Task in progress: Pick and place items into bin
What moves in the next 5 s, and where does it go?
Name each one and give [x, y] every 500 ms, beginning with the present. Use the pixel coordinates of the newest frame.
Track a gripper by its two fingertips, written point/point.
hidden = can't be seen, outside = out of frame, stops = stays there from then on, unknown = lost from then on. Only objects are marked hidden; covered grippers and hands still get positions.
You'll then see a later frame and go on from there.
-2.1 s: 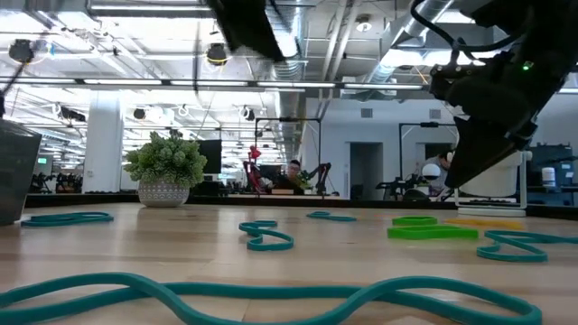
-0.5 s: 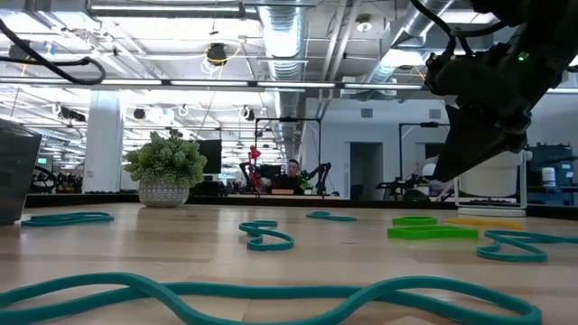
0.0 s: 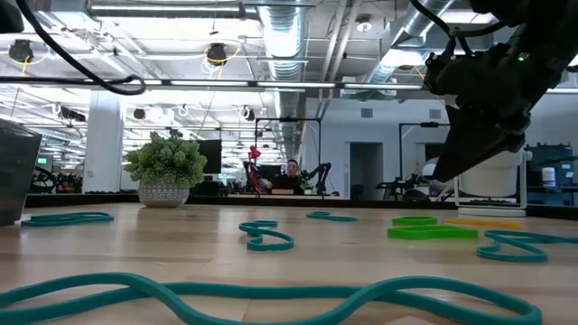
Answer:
yellow rubber band: [483, 222] [483, 222] [483, 222] [483, 222] [483, 222] [481, 223] [418, 161] [285, 68] [183, 93] [153, 127] [156, 99]
robot's left gripper: outside outside outside outside outside outside [54, 81]/[49, 80] outside [185, 39]/[189, 39] [177, 64]/[179, 66] [148, 17]/[146, 12]
robot's right gripper: [436, 180]/[438, 181] [452, 191]/[453, 192] [474, 201]/[476, 201] [477, 220]/[479, 219] [466, 226]/[469, 224] [462, 235]/[465, 233] [401, 149]/[401, 149] [283, 13]/[283, 13] [156, 48]/[156, 48] [150, 57]/[150, 57] [152, 13]/[152, 13]

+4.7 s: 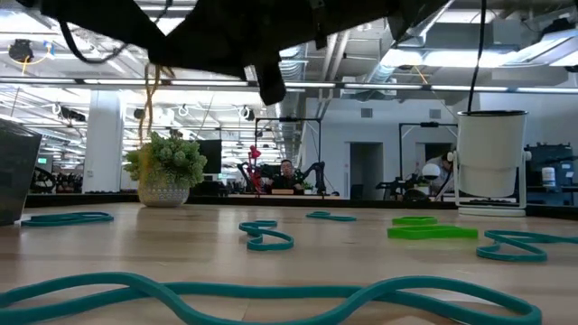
yellow rubber band: [154, 126] [158, 81] [158, 63] [159, 86] [101, 94] hidden hidden hidden hidden hidden hidden
robot's left gripper: [166, 51]/[168, 52] [154, 19]/[154, 15] [157, 16]/[157, 14] [156, 16]/[156, 16] [112, 20]/[112, 20] outside outside outside outside outside [47, 21]/[43, 20]
robot's right gripper: [152, 50]/[152, 50] outside outside outside outside outside/[185, 4] outside/[185, 11] [178, 5]/[187, 17] [178, 5]/[187, 17] [181, 11]/[189, 23] [275, 132]/[279, 135]

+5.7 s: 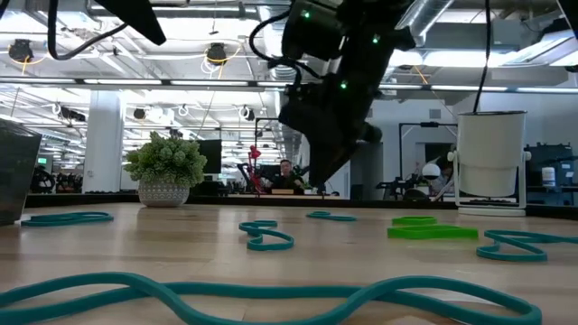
teal rubber band: [331, 216] [331, 216] [331, 216] [331, 216] [326, 213] [302, 194] [266, 98] [240, 34] [226, 28] [207, 27] [156, 39]
robot's left gripper: [159, 42]/[161, 44] [157, 42]/[159, 44] [156, 41]/[158, 43] [150, 43]/[151, 45] [142, 36]/[142, 37] [143, 26]/[145, 26] [151, 14]/[153, 14] [197, 13]/[199, 16] [209, 10]/[215, 15] [221, 43]/[224, 47] [190, 56]/[190, 56]
robot's right gripper: [312, 184]/[316, 183] [314, 208]/[315, 208] [307, 217]/[311, 215] [320, 210]/[329, 207] [305, 213]/[314, 212] [299, 220]/[300, 220] [249, 64]/[250, 64] [220, 5]/[220, 5] [220, 7]/[220, 7] outside [220, 17]/[224, 25]

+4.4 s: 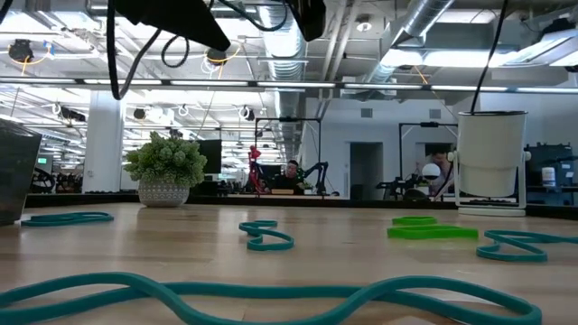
teal rubber band: [215, 23] [176, 39] [77, 42] hidden hidden hidden hidden hidden hidden hidden hidden
robot's left gripper: [220, 41]/[225, 47] [201, 54]/[201, 54] [61, 66]/[61, 66] outside outside outside outside outside outside outside outside
robot's right gripper: outside [214, 7]/[217, 13] [261, 58]/[266, 67] [263, 51]/[268, 60] [263, 52]/[268, 62] [260, 65]/[265, 72] [260, 68]/[265, 75] [260, 68]/[265, 75] [260, 74]/[266, 80] [263, 78]/[268, 84] [270, 86]/[274, 91]

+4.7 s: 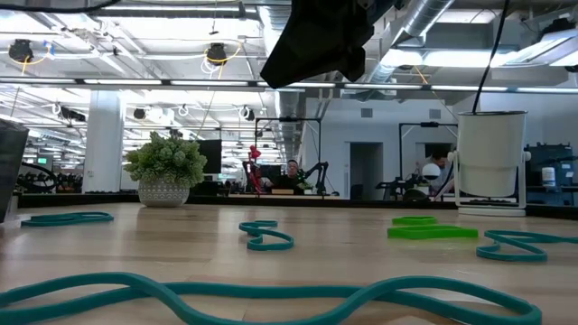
teal rubber band: [266, 235] [266, 235] [266, 235] [266, 235] [266, 235] [266, 235] [266, 235] [267, 235] [262, 235] [252, 234] [195, 161]
robot's left gripper: outside outside outside outside outside [141, 72]/[144, 71] [141, 73]/[144, 72] [140, 77]/[142, 76] [136, 84]/[138, 82] [136, 84]/[138, 83] [138, 81]/[140, 78]
robot's right gripper: [265, 80]/[270, 85] [265, 91]/[269, 96] [262, 102]/[267, 106] [329, 138]/[333, 138] [386, 76]/[389, 76] [385, 147]/[384, 150] [254, 168]/[259, 172] [239, 207]/[247, 207] [246, 212]/[254, 212] [245, 259]/[248, 258] [170, 130]/[170, 130]

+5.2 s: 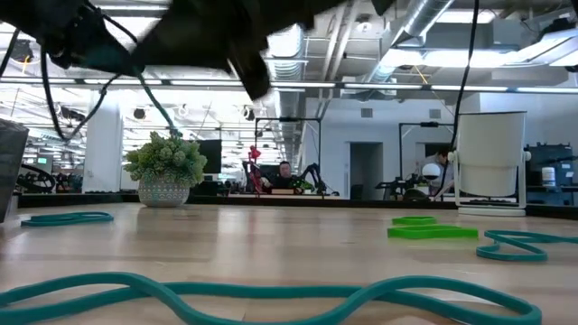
teal rubber band: [159, 113] [145, 77] [130, 41] [141, 49] [150, 84] [137, 90] [121, 100] [128, 94] [149, 84] [137, 77] [117, 79]
robot's left gripper: [142, 74]/[145, 71] [145, 64]/[149, 62] [140, 30]/[137, 24] [138, 32]/[134, 24] [135, 34]/[131, 26] [136, 34]/[132, 26] [136, 34]/[132, 27] [135, 34]/[131, 27] [136, 36]/[131, 29] [135, 33]/[135, 33] [132, 29]/[132, 29]
robot's right gripper: [128, 63]/[128, 63] outside outside [136, 38]/[136, 38] [138, 32]/[138, 32] [134, 29]/[134, 29] [137, 36]/[137, 36] [141, 34]/[141, 34] [139, 29]/[139, 29] [139, 26]/[139, 26] [122, 25]/[134, 36]

